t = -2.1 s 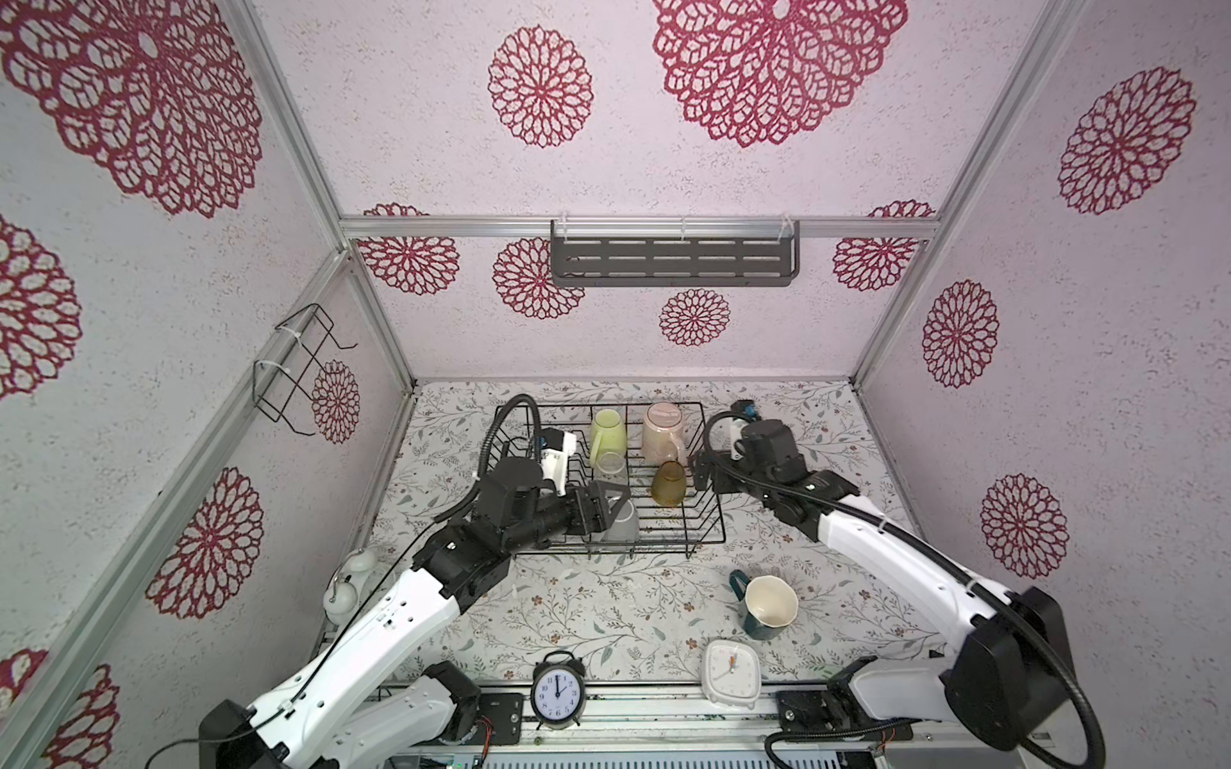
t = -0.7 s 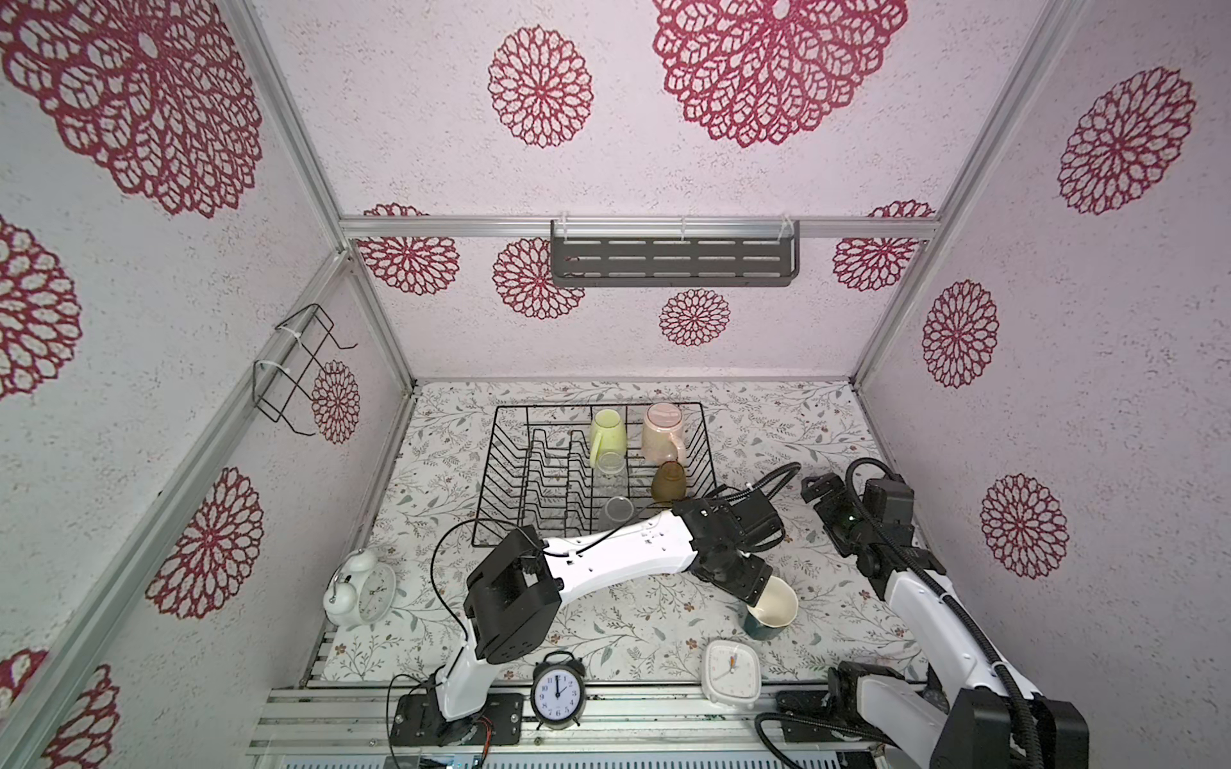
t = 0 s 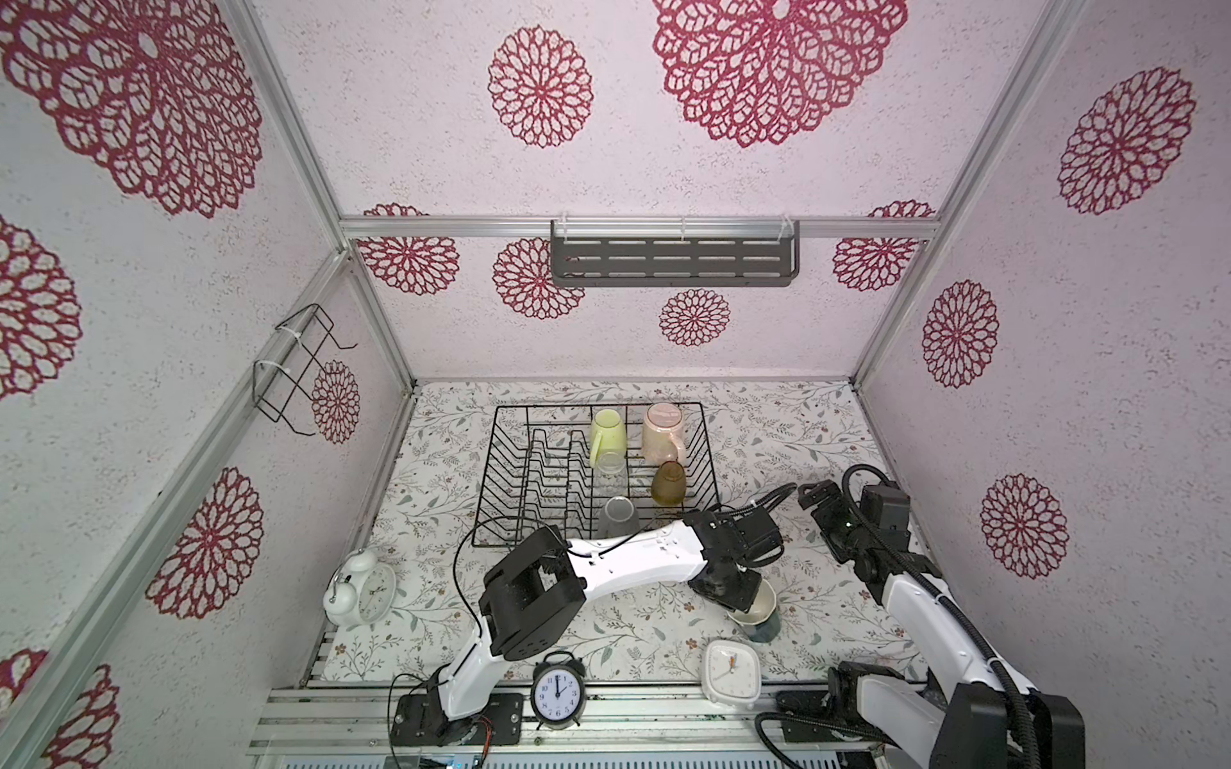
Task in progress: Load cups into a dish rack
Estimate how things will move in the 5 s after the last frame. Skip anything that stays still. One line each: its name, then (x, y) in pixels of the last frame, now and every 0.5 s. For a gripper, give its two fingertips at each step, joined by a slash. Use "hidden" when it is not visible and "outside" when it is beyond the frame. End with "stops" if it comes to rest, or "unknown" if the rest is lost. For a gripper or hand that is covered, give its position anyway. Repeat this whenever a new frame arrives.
teal mug: (756, 611) (748, 604) (681, 542) (655, 517) (628, 491) (620, 480) (639, 479) (658, 485) (674, 500) (676, 513) (669, 521)
robot's left gripper: (732, 601)/(739, 604) (722, 593)/(727, 596) (660, 539)/(664, 539) (610, 504)/(613, 503) (614, 492)/(616, 491) (613, 485)/(614, 485) (598, 492)/(614, 483) (562, 506)/(585, 495) (553, 511)/(577, 499) stops
robot's right gripper: (801, 488)/(825, 527) (795, 487)/(816, 524) (735, 468)/(747, 493) (649, 481)/(658, 501) (615, 464)/(617, 494) (615, 457)/(613, 484) (630, 457)/(637, 478) (649, 471)/(676, 465) (666, 496)/(696, 481) (662, 503)/(698, 495) (653, 508)/(692, 504)

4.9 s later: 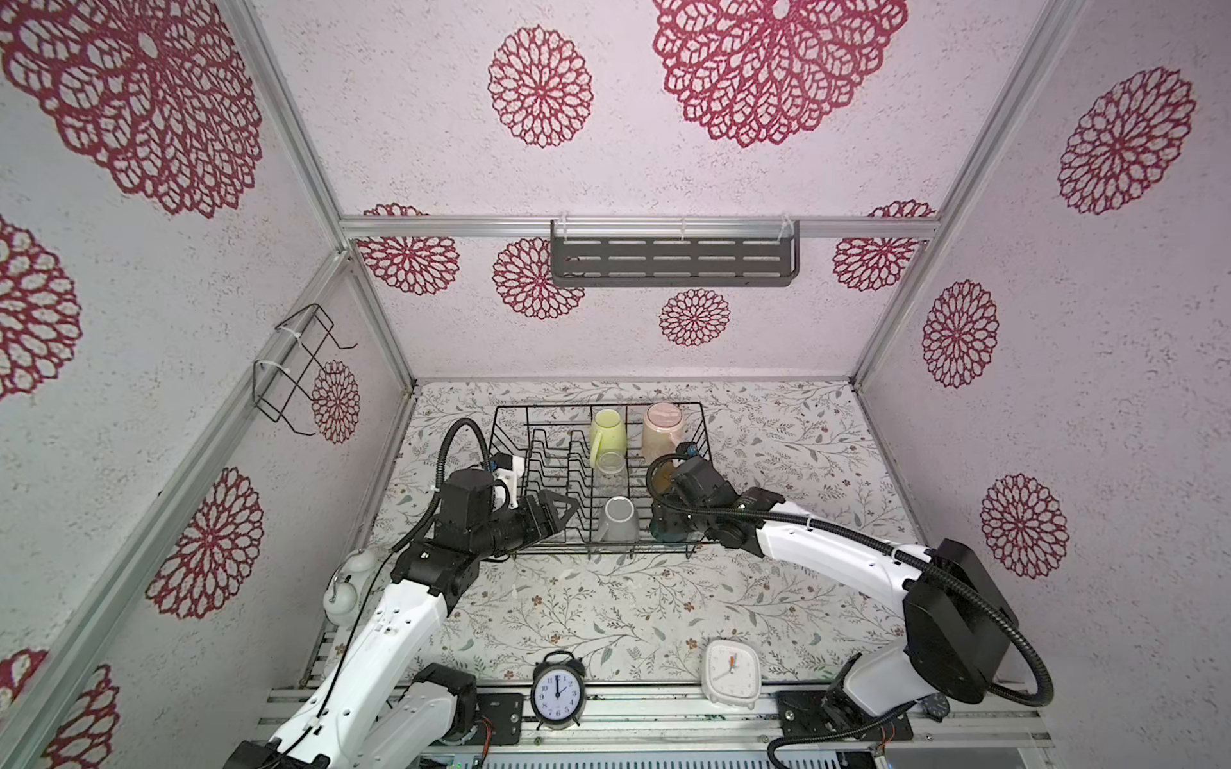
teal mug: (669, 521) (667, 521) (667, 521) (667, 521) (667, 521) (667, 521) (672, 521) (692, 523) (711, 533) stops
black wire dish rack: (598, 479) (598, 479) (598, 479) (598, 479) (598, 479) (598, 479) (603, 480) (621, 484) (641, 489) stops
yellow-green mug: (608, 434) (608, 434) (608, 434) (608, 434) (608, 434) (608, 434) (608, 436) (621, 440) (643, 445) stops
pink mug: (664, 433) (664, 433) (664, 433) (664, 433) (664, 433) (664, 433) (665, 433) (679, 436) (701, 443) stops
amber glass: (664, 479) (664, 479) (664, 479) (664, 479) (664, 479) (664, 479) (667, 479) (682, 482) (703, 489) stops
clear glass: (610, 473) (610, 473) (610, 473) (610, 473) (610, 473) (610, 473) (613, 475) (627, 480) (647, 484) stops
frosted grey cup: (617, 521) (617, 521) (617, 521) (617, 521) (617, 521) (617, 521) (622, 523) (640, 528) (659, 534) stops
robot's left gripper: (554, 516)/(577, 504) (552, 517)/(576, 505) (545, 517)/(570, 504) (477, 501)/(524, 483) (405, 506)/(451, 476) (396, 515)/(433, 478) (396, 508)/(434, 474) (414, 505)/(450, 474) (424, 500)/(463, 474) (423, 503)/(469, 485) (434, 486)/(482, 478)
robot's right gripper: (654, 508)/(693, 504) (648, 514)/(688, 511) (643, 500)/(692, 497) (680, 465)/(734, 465) (760, 458)/(805, 468) (710, 476)/(728, 477) (711, 475)/(715, 476) (729, 477)/(732, 478) (754, 487)/(769, 491) (783, 481)/(824, 492) (780, 491)/(830, 493)

